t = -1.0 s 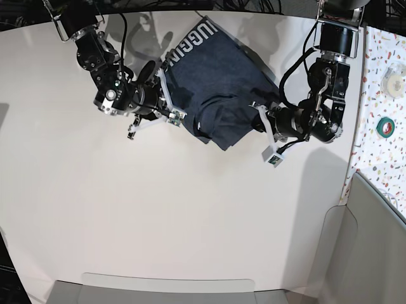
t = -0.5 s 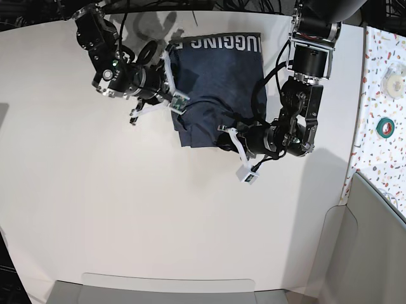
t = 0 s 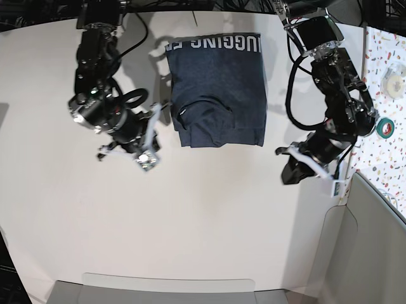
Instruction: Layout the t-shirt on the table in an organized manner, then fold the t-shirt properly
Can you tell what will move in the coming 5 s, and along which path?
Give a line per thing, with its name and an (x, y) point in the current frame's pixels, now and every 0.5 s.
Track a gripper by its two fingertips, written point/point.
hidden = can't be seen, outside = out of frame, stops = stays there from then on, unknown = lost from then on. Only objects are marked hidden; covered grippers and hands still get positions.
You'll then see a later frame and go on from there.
navy t-shirt with white lettering: (218, 91) (218, 91) (216, 91) (185, 99) (125, 112) (84, 115) (43, 117) (27, 118) stops
left gripper: (154, 150)/(159, 148) (207, 105)/(209, 100) (216, 107)/(219, 102) (180, 112)/(182, 107) (122, 122)/(124, 118) (81, 123)/(83, 118) (39, 123)/(42, 119) (40, 119)/(43, 116) (68, 113)/(72, 110) (91, 95)/(95, 93) (103, 65)/(107, 63)
right gripper: (283, 182)/(287, 184) (313, 152)/(317, 155) (310, 149)/(314, 151) (311, 148)/(314, 150) (310, 145)/(313, 147) (308, 138)/(311, 140) (305, 131)/(309, 133) (313, 118)/(316, 120) (326, 102)/(329, 104) (345, 91)/(348, 92) (369, 98)/(372, 99)

